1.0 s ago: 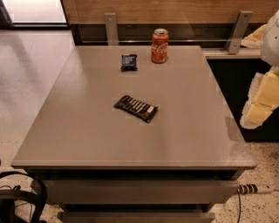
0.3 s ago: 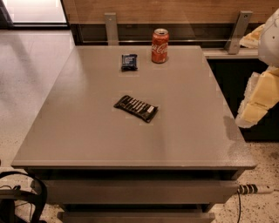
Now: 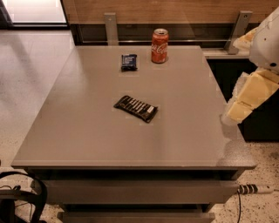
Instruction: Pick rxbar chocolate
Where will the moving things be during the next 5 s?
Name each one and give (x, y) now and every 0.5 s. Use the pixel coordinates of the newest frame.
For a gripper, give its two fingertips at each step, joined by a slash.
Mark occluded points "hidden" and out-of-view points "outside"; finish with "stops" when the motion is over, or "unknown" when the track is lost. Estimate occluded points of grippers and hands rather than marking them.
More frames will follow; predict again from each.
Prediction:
black chocolate rxbar: (136, 108) (136, 108) (136, 108) (136, 108) (136, 108) (136, 108) (136, 108) (136, 108) (136, 108) (136, 108) (142, 102)
robot gripper: (227, 121)/(234, 44) (193, 117)/(211, 54) (168, 115)/(194, 64) (148, 116)/(177, 68) (145, 118)/(175, 71) (135, 122)/(167, 78) (127, 125)/(160, 83) (125, 125)/(158, 86) (123, 126)/(155, 89) (125, 117)/(152, 91) (134, 105)/(144, 94)

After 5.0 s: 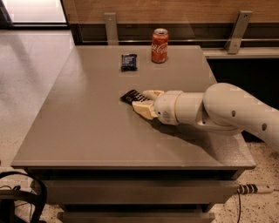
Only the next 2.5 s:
black chocolate rxbar: (142, 102) (142, 102) (141, 100) (143, 89) (145, 73) (146, 64)
robot gripper: (134, 105)/(144, 94) (134, 105)/(144, 94) (134, 102)/(143, 91) (137, 92)/(145, 81) (140, 77)/(148, 65) (141, 69)/(148, 57)

